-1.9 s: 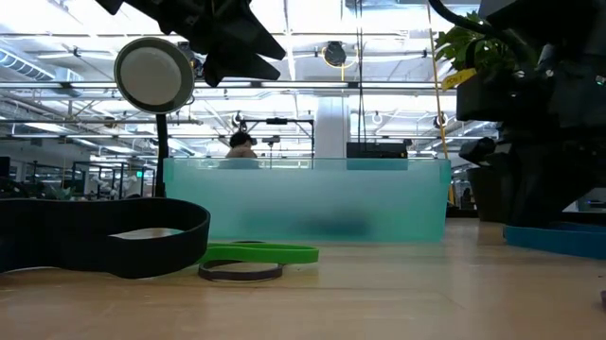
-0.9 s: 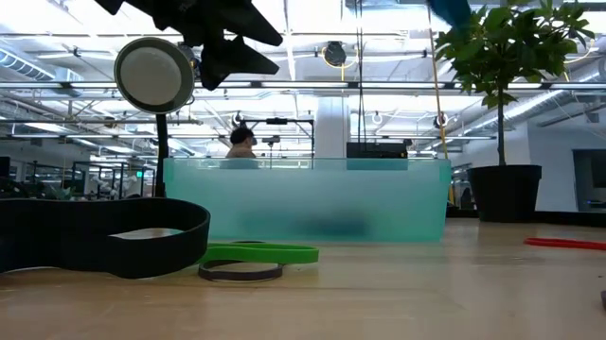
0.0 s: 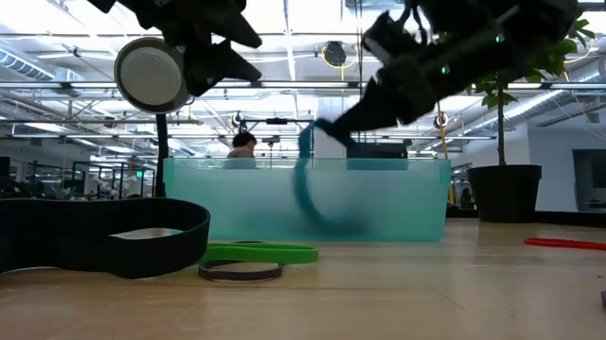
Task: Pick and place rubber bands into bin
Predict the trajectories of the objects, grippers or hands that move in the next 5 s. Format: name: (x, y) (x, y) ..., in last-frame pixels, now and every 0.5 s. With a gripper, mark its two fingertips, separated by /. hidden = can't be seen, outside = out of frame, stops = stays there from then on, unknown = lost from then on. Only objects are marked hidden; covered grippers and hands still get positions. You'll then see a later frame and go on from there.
blue rubber band: (314, 179) (320, 194) (318, 203) (316, 213) (315, 215) stops
tan rubber band: hidden hidden hidden hidden hidden hidden hidden hidden hidden (241, 83) (266, 131)
robot's left gripper: (259, 77)/(259, 46) (206, 100)/(198, 66) (24, 157)/(7, 134) outside outside outside outside outside outside (249, 14)/(249, 12) (292, 98)/(293, 97)
robot's right gripper: (334, 133)/(334, 133) (336, 160)/(336, 160) (335, 157)/(335, 156) (334, 157)/(334, 156) (334, 157)/(334, 156) (334, 157)/(334, 156) (324, 135)/(325, 137) (325, 78)/(327, 88) (336, 27)/(335, 44) (360, 39)/(354, 56) (406, 71)/(395, 87)

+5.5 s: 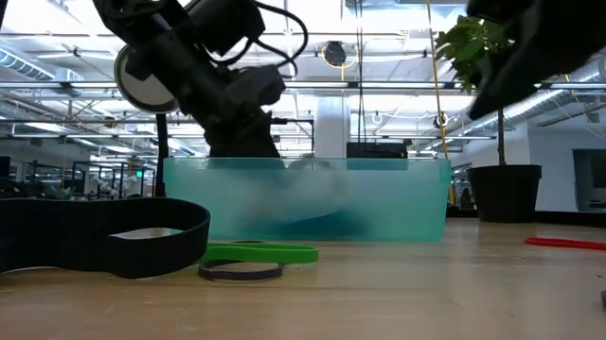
tan rubber band: (296, 191) (297, 192) (298, 193) (296, 203) stops
red rubber band: (568, 244) (568, 244) (568, 244) (568, 244) (573, 242) (577, 245) (559, 199) (487, 194) (416, 189) (345, 184) (354, 212)
robot's left gripper: (288, 183)/(289, 182) (295, 173)/(298, 170) (299, 166)/(302, 162) (304, 160)/(308, 156) (307, 146)/(310, 141) (306, 67)/(308, 58) (303, 45)/(304, 35) (293, 21)/(292, 9) (271, 41)/(270, 29) (256, 46)/(254, 33) (252, 43)/(250, 30)
robot's right gripper: (498, 99)/(476, 115) outside/(583, 163) outside outside outside outside (589, 154)/(589, 154) (425, 24)/(425, 24) (369, 62)/(369, 62) (357, 151)/(357, 151) (358, 167)/(358, 167)

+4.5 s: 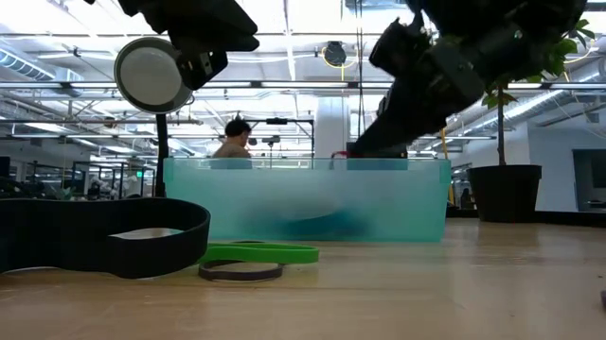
red rubber band: (345, 184) (354, 212) stops
wide black rubber band: (97, 238) (97, 238) (97, 238) (97, 238) (97, 238) (97, 238) (97, 238) (97, 238) (97, 238) (97, 238) (82, 214)
robot's left gripper: (256, 46)/(254, 33) (252, 43)/(250, 30) (219, 17)/(213, 0) outside (112, 25)/(101, 0) (131, 49)/outside (151, 36)/outside (130, 99)/(94, 39) (65, 240)/(8, 232) (68, 241)/(18, 231) (72, 241)/(30, 236)
robot's right gripper: (357, 151)/(357, 151) (358, 167)/(358, 167) stops

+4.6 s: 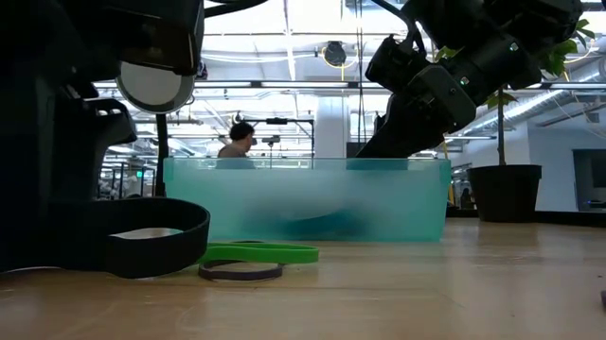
wide black rubber band: (97, 238) (78, 208) (59, 179) (135, 44) (226, 67) (267, 150) (274, 185) (267, 205) stops
robot's left gripper: (72, 241)/(20, 232) (70, 240)/(41, 237) outside (166, 32)/(166, 31) (267, 46)/(267, 45) (287, 138)/(287, 138) (290, 165)/(291, 164) (293, 119)/(293, 115) (287, 37)/(274, 21) (259, 33)/(241, 7) (261, 122)/(239, 112)
robot's right gripper: (358, 165)/(354, 167) (358, 165)/(354, 167) (357, 164)/(353, 166) (356, 162)/(353, 165) (336, 123)/(335, 131) (350, 88)/(347, 101) (370, 96)/(368, 107) (371, 98)/(369, 109) (373, 102)/(371, 111) (374, 102)/(371, 112) (376, 106)/(373, 115)

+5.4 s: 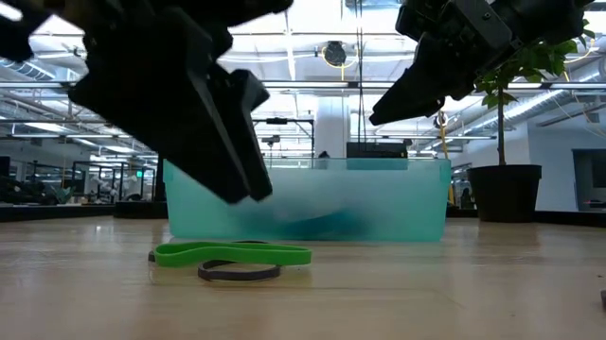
green rubber band: (233, 254) (233, 254) (233, 253) (233, 253) (233, 253) (245, 199) (271, 68) (282, 76) (272, 160) (267, 206) (269, 220)
robot's left gripper: (264, 194)/(240, 195) (236, 245)/(205, 254) (253, 231)/(232, 234) (238, 243)/(215, 249) (221, 253)/(200, 259) (218, 253)/(216, 253) (259, 63)/(259, 62) (288, 73)/(288, 73) (275, 169)/(275, 168) (277, 181)/(277, 180) (269, 185)/(270, 177)

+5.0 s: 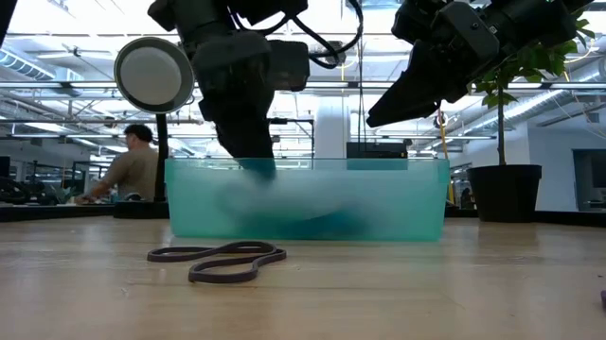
tan rubber band: (296, 203) (298, 206) (298, 206) (298, 206) (305, 205) (324, 202) stops
wide black rubber band: (267, 205) (266, 208) (276, 209) (276, 209) (279, 209) (294, 208) (303, 207) stops
thin dark purple rubber band: (217, 262) (217, 262) (217, 262) (217, 262) (218, 261) (222, 261) (223, 261) (232, 257) (235, 258) (234, 262) (234, 264)
robot's left gripper: (269, 185)/(270, 177) (272, 62)/(260, 26) (253, 18)/outside (269, 139)/(247, 126) (257, 224)/(245, 238) (233, 240)/(224, 255) (252, 234)/(246, 239) (260, 232)/(260, 224) (264, 242)/(264, 232) (247, 259)/(243, 260) (242, 275)/(242, 278)
robot's right gripper: (375, 114)/(372, 121) (375, 115)/(372, 121) (376, 116)/(372, 120) (377, 117)/(373, 122) (378, 119)/(375, 124) (379, 120)/(375, 125) (379, 121)/(376, 125) (381, 123)/(377, 128) stops

